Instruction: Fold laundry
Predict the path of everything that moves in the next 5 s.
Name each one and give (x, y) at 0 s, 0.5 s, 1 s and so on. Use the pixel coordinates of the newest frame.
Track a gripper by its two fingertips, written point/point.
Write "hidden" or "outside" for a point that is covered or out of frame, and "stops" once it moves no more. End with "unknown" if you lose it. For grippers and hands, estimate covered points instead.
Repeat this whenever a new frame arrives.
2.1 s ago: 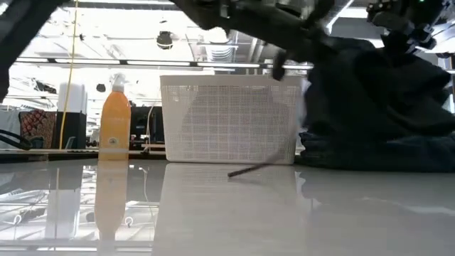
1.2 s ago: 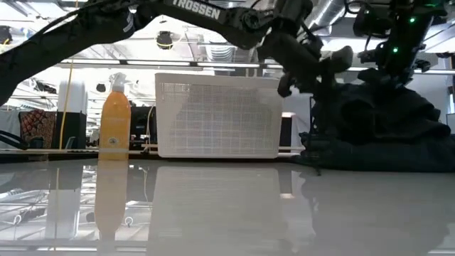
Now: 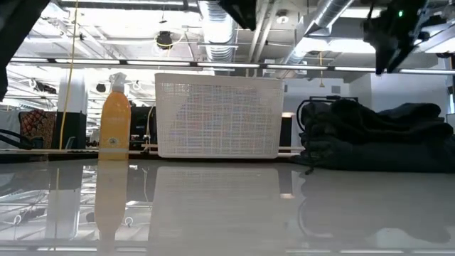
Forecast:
white mesh laundry basket: (219, 116) (219, 116) (219, 116) (219, 116) (219, 116) (219, 116) (218, 116) (218, 116) (209, 118) (201, 118) (199, 117)
left gripper: (255, 30)/(245, 28) (228, 62)/(226, 58) (201, 94)/(208, 87) (188, 109)/(196, 104) (220, 38)/(223, 35) (197, 73)/(201, 71) (181, 80)/(185, 77) (168, 80)/(171, 76) (150, 86)/(154, 83) (138, 88)/(142, 85) (135, 84)/(139, 81)
right gripper: (378, 75)/(390, 73) (358, 107)/(367, 107) (337, 139)/(344, 142) (321, 102)/(326, 103) (350, 111)/(355, 111) (320, 63)/(325, 65) (312, 55)/(317, 57) (310, 56)/(314, 60) (311, 55)/(315, 58) (311, 52)/(316, 56) (310, 48)/(315, 51)

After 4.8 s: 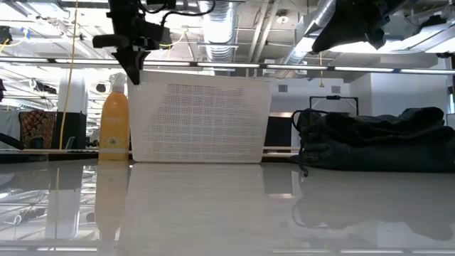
white mesh laundry basket: (198, 117) (201, 116) (203, 115) (206, 114) stops
left gripper: (136, 85)/(139, 82) (135, 82)/(138, 80) (133, 79)/(137, 77) (164, 44)/(167, 42) (191, 58)/(200, 55) outside outside (200, 41)/(205, 37) (216, 81)/(229, 76) (229, 123)/(240, 118) outside
right gripper: (311, 49)/(316, 53) (309, 46)/(313, 49) (306, 42)/(310, 46) (305, 41)/(309, 45) (310, 41)/(314, 45) (312, 42)/(317, 46) (312, 45)/(316, 49) (306, 39)/(311, 44) (318, 69)/(322, 73) (319, 86)/(324, 91) (313, 78)/(318, 82)

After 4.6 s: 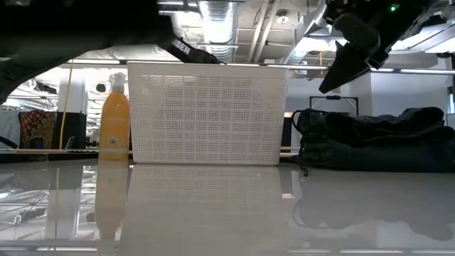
green shirt: hidden hidden hidden hidden (215, 95) (204, 105) (195, 114) (194, 107) (233, 106) (267, 116) (260, 121)
left gripper: (231, 132)/(242, 127) outside outside outside (168, 16)/(171, 11) (171, 41)/(175, 35) (174, 61)/(178, 55) (172, 53)/(176, 47) (161, 48)/(169, 39) (166, 53)/(177, 39) (202, 49)/(211, 28)
right gripper: (318, 89)/(323, 93) (312, 75)/(316, 79) (305, 62)/(309, 65) outside outside outside (237, 113)/(244, 106) (235, 125)/(240, 114) outside outside outside

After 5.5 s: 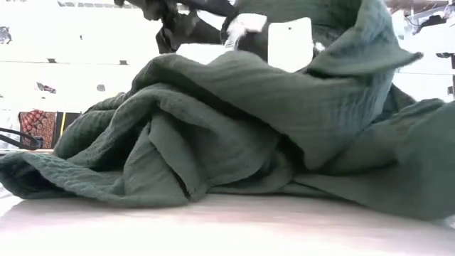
green shirt: (252, 127) (250, 123) (217, 118) (90, 108) (93, 114) (97, 121) (100, 124) (100, 124) (85, 127) (159, 105) (231, 107)
left gripper: (238, 46)/(245, 18) (226, 25)/(231, 9) (217, 7)/(220, 2) outside outside outside outside outside outside outside outside
right gripper: outside outside outside (252, 13)/(260, 20) (249, 21)/(255, 51) (245, 28)/(249, 81) (237, 42)/(244, 102) (223, 66)/(239, 109) (171, 134)/(186, 144) outside outside

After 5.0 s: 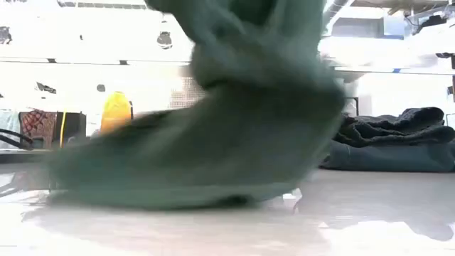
green shirt: (231, 107) (258, 98) (265, 95) (236, 114) (198, 156) stops
left gripper: outside outside outside outside (69, 95)/(77, 89) (112, 58)/(114, 52) (167, 34)/(163, 34) (173, 30)/(172, 30) (166, 62)/(174, 52) (164, 75)/(169, 69) (156, 73)/(161, 69)
right gripper: outside outside outside outside (204, 59)/(202, 55) (179, 45)/(179, 41) (175, 42)/(175, 38) (175, 44)/(176, 41) (177, 47)/(179, 43) (214, 43)/(226, 43) (282, 63)/(289, 58)

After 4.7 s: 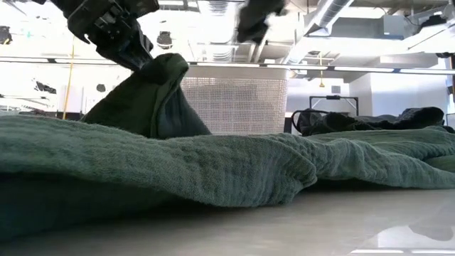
green shirt: (196, 157) (195, 156) (195, 156) (199, 143) (210, 111) (219, 102) (226, 126) (232, 150) (233, 167) (229, 181) (222, 193)
left gripper: (162, 81)/(166, 76) (153, 68)/(157, 64) (150, 65)/(154, 61) (149, 65)/(154, 61) outside outside outside (121, 73)/(125, 70) (100, 115)/(107, 112) (59, 154)/(68, 151) (22, 138)/(31, 135)
right gripper: (237, 41)/(256, 43) (312, 78)/(311, 68) (342, 138)/(337, 127) (363, 158)/(344, 148) outside outside outside (332, 108)/(328, 104) (343, 126)/(339, 122) (370, 155)/(363, 152) (397, 162)/(380, 152)

